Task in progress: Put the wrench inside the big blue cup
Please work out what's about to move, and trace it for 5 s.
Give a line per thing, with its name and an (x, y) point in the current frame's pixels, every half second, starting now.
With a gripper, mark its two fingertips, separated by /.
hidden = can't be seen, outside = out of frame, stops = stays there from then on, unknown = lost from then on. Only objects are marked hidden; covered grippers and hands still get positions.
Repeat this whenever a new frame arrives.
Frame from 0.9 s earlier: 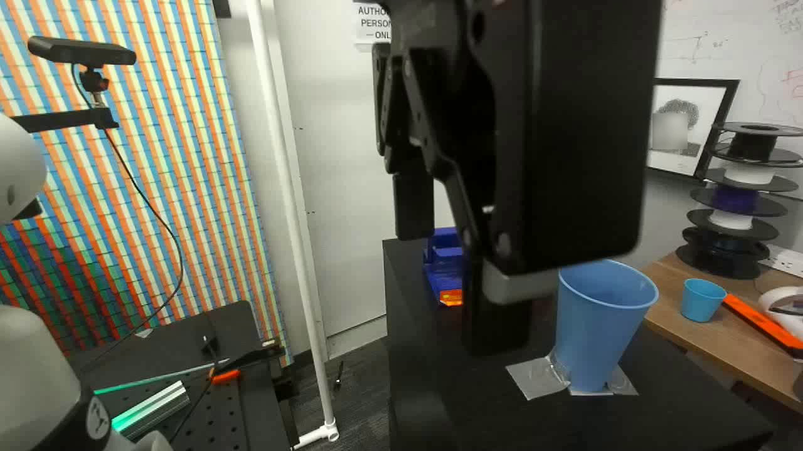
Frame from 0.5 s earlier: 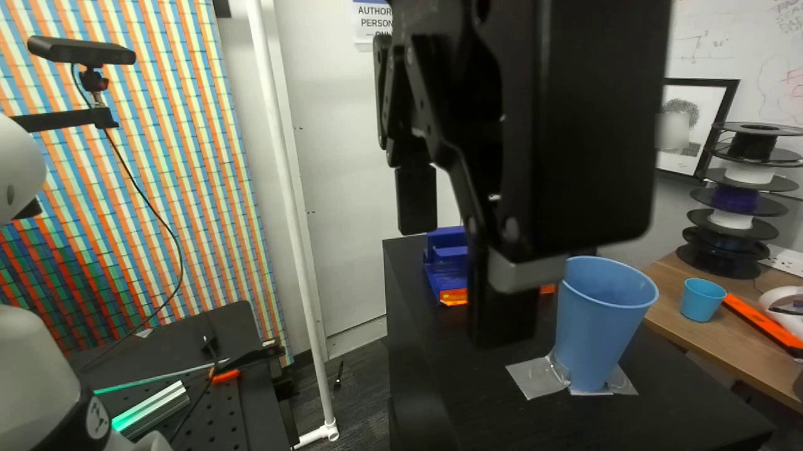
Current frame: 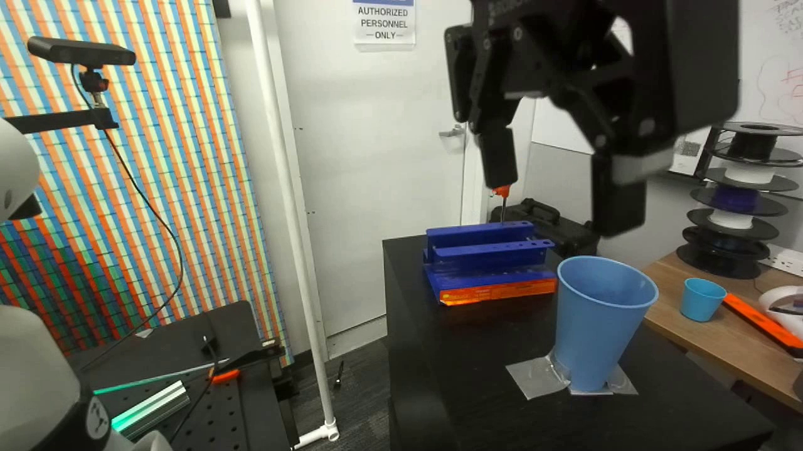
orange T-handle hex wrench: (503, 204) (503, 204) (503, 204) (503, 204) (503, 204) (503, 204) (502, 204) (503, 196) (515, 156) (562, 122) (602, 174)
gripper: (613, 232)/(505, 192) (610, 140)/(538, 130) (564, 167)/(510, 149) (570, 178)/(515, 171) (546, 173)/(496, 169) (535, 191)/(490, 187) (515, 202)/(499, 200) (511, 198)/(502, 198) (524, 159)/(514, 159) (579, 122)/(566, 123) (630, 183)/(615, 181)

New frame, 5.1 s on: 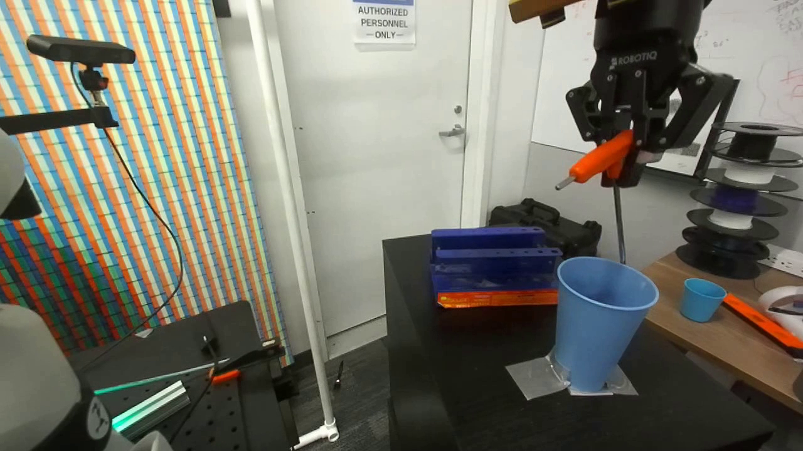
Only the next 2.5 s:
orange T-handle hex wrench: (607, 182) (599, 164) (564, 141) (548, 140) (555, 157) (561, 174)
gripper: (630, 190)/(615, 188) (620, 188)/(606, 186) (592, 142)/(580, 141) (549, 146)/(540, 144) (569, 157)/(560, 154) (584, 178)/(574, 175)

